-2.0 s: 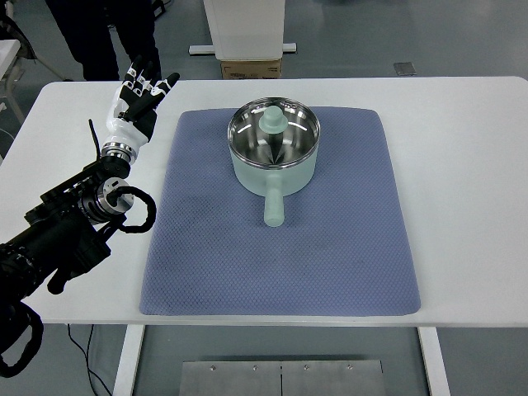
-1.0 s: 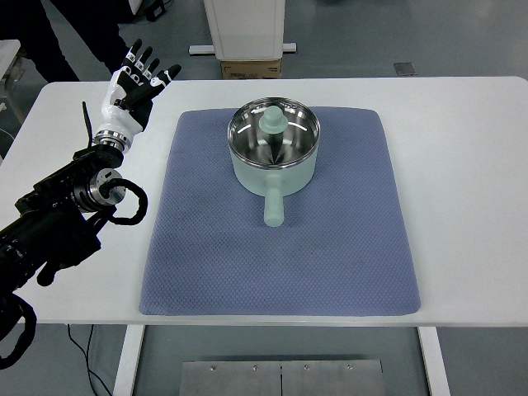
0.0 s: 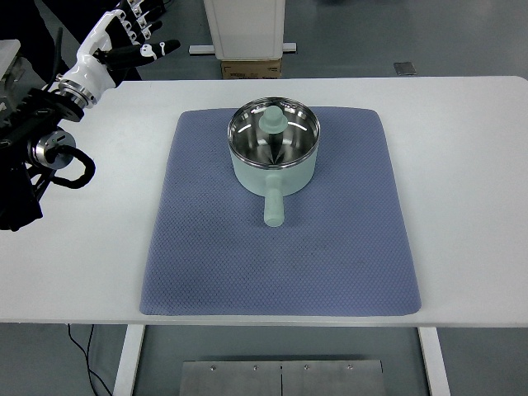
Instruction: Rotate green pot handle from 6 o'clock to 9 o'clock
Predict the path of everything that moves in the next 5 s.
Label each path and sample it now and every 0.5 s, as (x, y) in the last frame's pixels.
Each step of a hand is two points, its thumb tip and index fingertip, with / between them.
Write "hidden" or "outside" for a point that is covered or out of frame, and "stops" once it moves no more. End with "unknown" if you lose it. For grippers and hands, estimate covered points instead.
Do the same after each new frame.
black and white robot hand: (178, 43)/(147, 0) (225, 62)/(229, 0) (267, 96)/(310, 20) (277, 175)/(365, 114) (263, 206)/(356, 182) (241, 220)/(326, 213) (240, 234)/(322, 232) (237, 240)/(317, 242) (233, 244)/(313, 245) (223, 243)/(302, 245) (211, 236)/(289, 236)

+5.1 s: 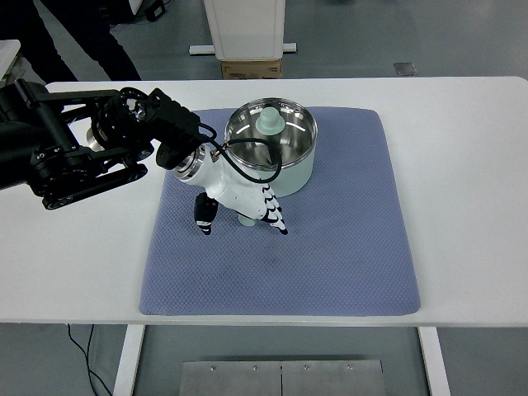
green pot with lid: (269, 153) (265, 152) (261, 152) (256, 150) (252, 148) (248, 146) stops
black and white robot hand: (208, 234)/(286, 233) (192, 230)/(270, 228) (177, 225)/(255, 223) (163, 219)/(240, 214) (151, 211)/(227, 203) (138, 203)/(213, 192) (137, 201)/(211, 189) (146, 188)/(221, 167) (155, 163)/(232, 127) (173, 100)/(210, 75) (193, 28)/(181, 21)

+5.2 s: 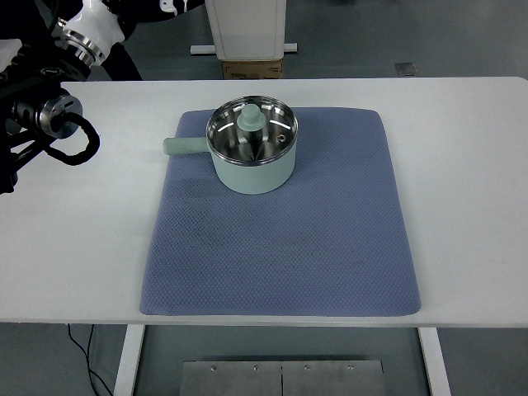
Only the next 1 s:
black and white robot hand: (200, 1)/(169, 0) (165, 9)/(121, 0) (157, 40)/(114, 29)

